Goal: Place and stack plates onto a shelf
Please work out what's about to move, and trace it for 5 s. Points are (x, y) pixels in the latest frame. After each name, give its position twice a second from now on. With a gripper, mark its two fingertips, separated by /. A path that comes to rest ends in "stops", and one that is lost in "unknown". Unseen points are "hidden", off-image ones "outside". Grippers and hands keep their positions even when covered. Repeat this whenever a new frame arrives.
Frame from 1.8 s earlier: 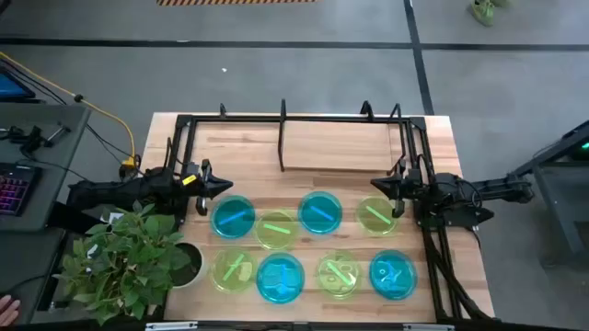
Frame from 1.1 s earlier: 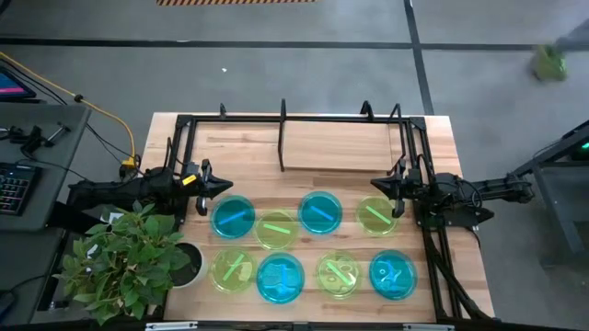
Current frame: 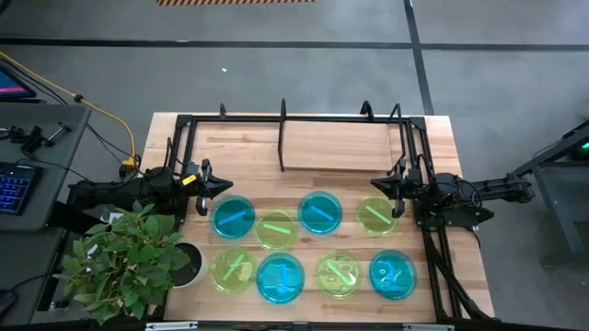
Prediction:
robot's left gripper: (233, 185)/(233, 185) (233, 185)/(233, 185) (233, 185)/(233, 185) (233, 185)/(233, 185) (233, 185)/(233, 185) (233, 185)/(233, 185) (232, 182)/(232, 182) (195, 129)/(195, 129) (229, 130)/(229, 130) (242, 171)/(245, 174) (243, 192)/(242, 200)

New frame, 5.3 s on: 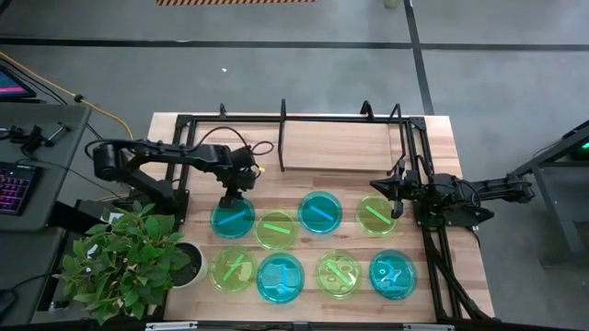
translucent blue plate: (233, 217) (233, 217) (234, 216) (242, 208) (253, 195) (306, 196) (331, 175) (319, 163) (321, 144) stops
translucent green plate: (276, 230) (276, 230) (277, 230) (281, 231) (288, 234) stops
robot's left gripper: (245, 192)/(243, 200) (243, 197)/(240, 205) (241, 201)/(241, 201) (249, 184)/(249, 184) (249, 174)/(249, 174) (289, 181)/(289, 181) (309, 181)/(309, 181) (305, 177)/(305, 177) (305, 156)/(305, 156) (303, 154)/(304, 153) (305, 156)/(307, 152)

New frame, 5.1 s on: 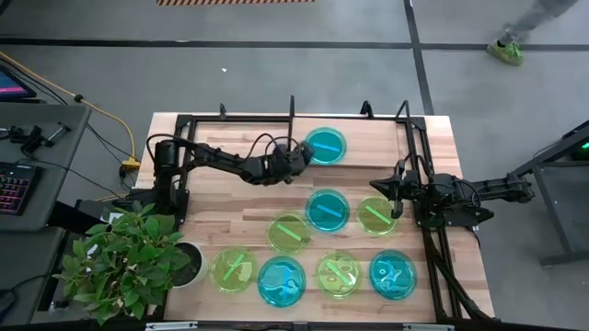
robot's left gripper: (311, 159)/(314, 156) (328, 175)/(331, 173) (336, 193)/(337, 193) (301, 161)/(301, 161) (274, 150)/(274, 150) (273, 151)/(273, 151) (273, 152)/(273, 152) (273, 151)/(273, 152) (273, 149)/(273, 149) (273, 149)/(273, 149) (273, 143)/(273, 143)
robot's right gripper: (370, 183)/(370, 183) (370, 183)/(370, 183) (370, 183)/(370, 183) (370, 183)/(370, 183) (397, 148)/(397, 148) (440, 113)/(440, 113) (436, 119)/(436, 119) (434, 140)/(434, 140) (419, 141)/(419, 141) (422, 122)/(422, 122) (365, 136)/(365, 136)

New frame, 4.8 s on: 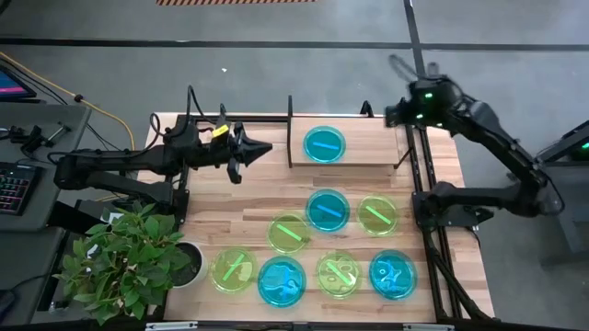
robot's right gripper: (387, 111)/(387, 111) (355, 154)/(355, 154) (348, 155)/(348, 155) (343, 150)/(343, 150) (344, 143)/(344, 143) (349, 144)/(349, 144) (346, 143)/(346, 143) (346, 141)/(346, 141) (343, 143)/(343, 143) (338, 141)/(338, 141) (336, 139)/(336, 139)

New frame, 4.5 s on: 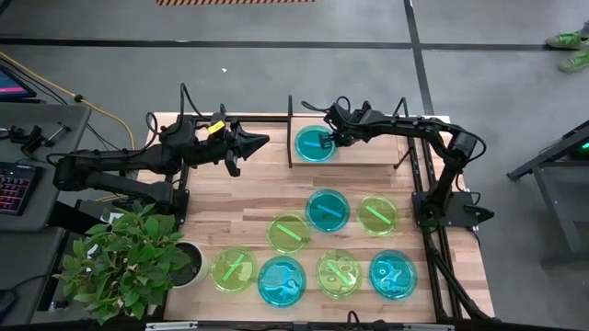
translucent blue plate: (328, 211) (328, 211) (328, 211) (328, 211) (328, 211) (328, 211) (328, 211) (328, 211) (328, 211) (321, 208) (309, 200)
translucent green plate: (377, 216) (377, 216) (377, 216) (377, 216) (377, 216) (377, 216) (377, 216) (377, 216) (375, 215) (367, 203) (364, 171)
robot's right gripper: (338, 141)/(338, 141) (336, 139)/(336, 139) (351, 165)/(351, 165) (346, 198)/(346, 198) (346, 208)/(347, 207) (358, 232)/(362, 228) (393, 225)/(401, 225) (392, 222)/(400, 224) (394, 217)/(395, 217) (383, 200)/(383, 200) (385, 171)/(385, 171)

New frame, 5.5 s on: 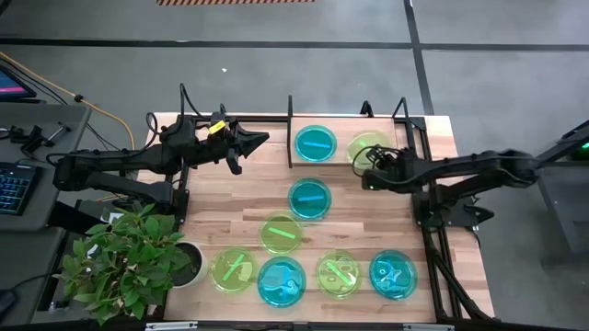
translucent blue plate: (309, 200) (309, 200) (309, 200) (309, 200) (309, 200) (309, 200) (309, 200) (310, 200) (313, 200) (341, 182) (323, 145)
robot's right gripper: (384, 157)/(384, 157) (387, 152)/(388, 152) (379, 152)/(385, 158) (357, 176)/(365, 176) (347, 192)/(353, 190) (346, 191)/(353, 191) (331, 199)/(339, 199) (323, 198)/(330, 199) (332, 194)/(332, 194) (362, 174)/(362, 174) (344, 149)/(344, 149)

